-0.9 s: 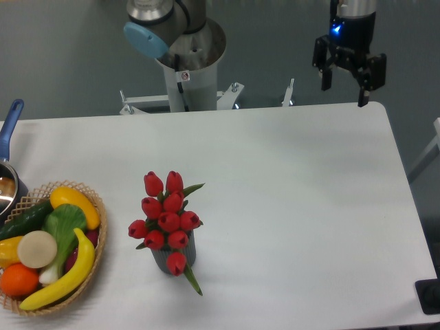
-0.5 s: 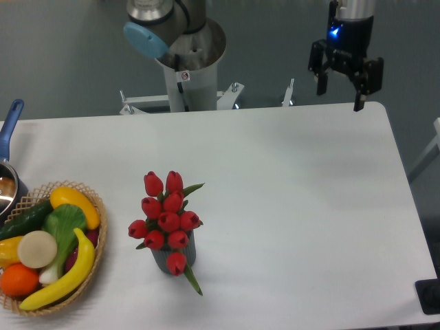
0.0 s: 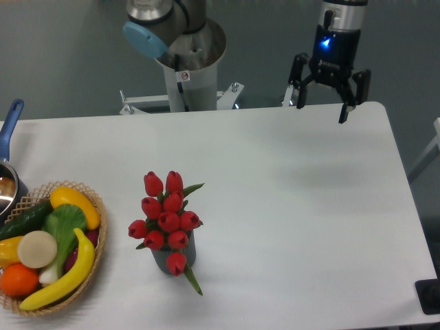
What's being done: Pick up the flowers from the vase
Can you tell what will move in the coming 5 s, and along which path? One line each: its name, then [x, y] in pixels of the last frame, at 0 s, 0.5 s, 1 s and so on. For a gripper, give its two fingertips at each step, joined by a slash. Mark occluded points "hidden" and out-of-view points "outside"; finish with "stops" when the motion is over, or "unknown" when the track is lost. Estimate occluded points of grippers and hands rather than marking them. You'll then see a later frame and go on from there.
red tulip bouquet: [167, 222] [167, 222] [167, 222] [167, 222] [167, 222] [167, 222] [167, 222] [167, 222] [163, 219] [164, 212] [160, 191]
gripper: [340, 120]/[302, 107] [315, 151]/[274, 135] [281, 175]/[243, 154] [241, 205]/[207, 177] [212, 215]/[181, 183] [193, 228]/[165, 194] [189, 238]/[162, 203] [180, 245]/[154, 210] [170, 241]/[156, 221] [172, 238]/[158, 219] [160, 217]/[145, 197]

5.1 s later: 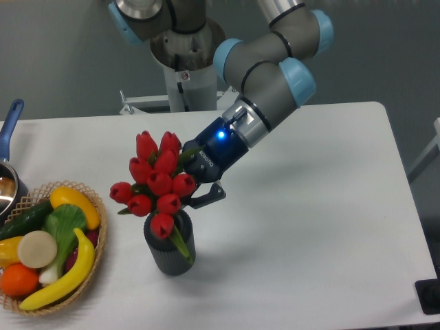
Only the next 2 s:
red tulip bouquet: [158, 186] [162, 161] [189, 124] [245, 99] [296, 105]
gripper: [161, 214]/[145, 194] [167, 197]/[149, 176] [183, 164]/[162, 143] [232, 137]/[207, 118] [299, 148]/[271, 131]

